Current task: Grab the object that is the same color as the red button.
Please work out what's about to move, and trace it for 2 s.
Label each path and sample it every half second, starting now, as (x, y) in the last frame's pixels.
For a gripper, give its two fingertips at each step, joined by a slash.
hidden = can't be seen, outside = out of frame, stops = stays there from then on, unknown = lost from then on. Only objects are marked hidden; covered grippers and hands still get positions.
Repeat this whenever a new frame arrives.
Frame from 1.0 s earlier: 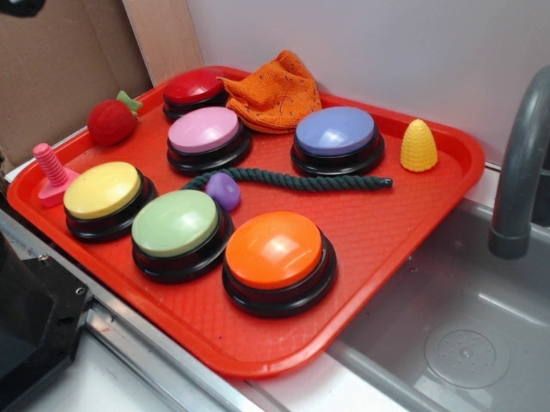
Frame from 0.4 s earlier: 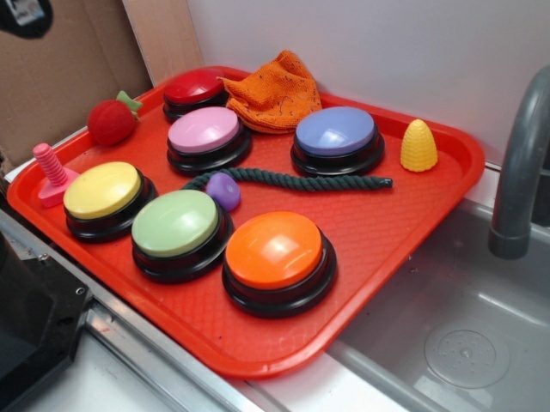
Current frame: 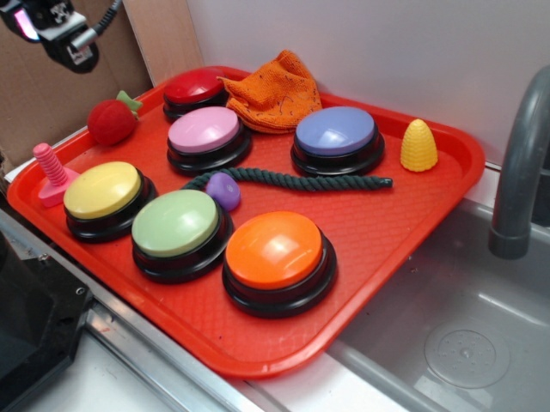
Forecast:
robot's right gripper: (45, 39)/(84, 62) (73, 73)/(110, 96) (82, 102)/(118, 128) (92, 115)/(128, 141) (100, 121)/(130, 137)

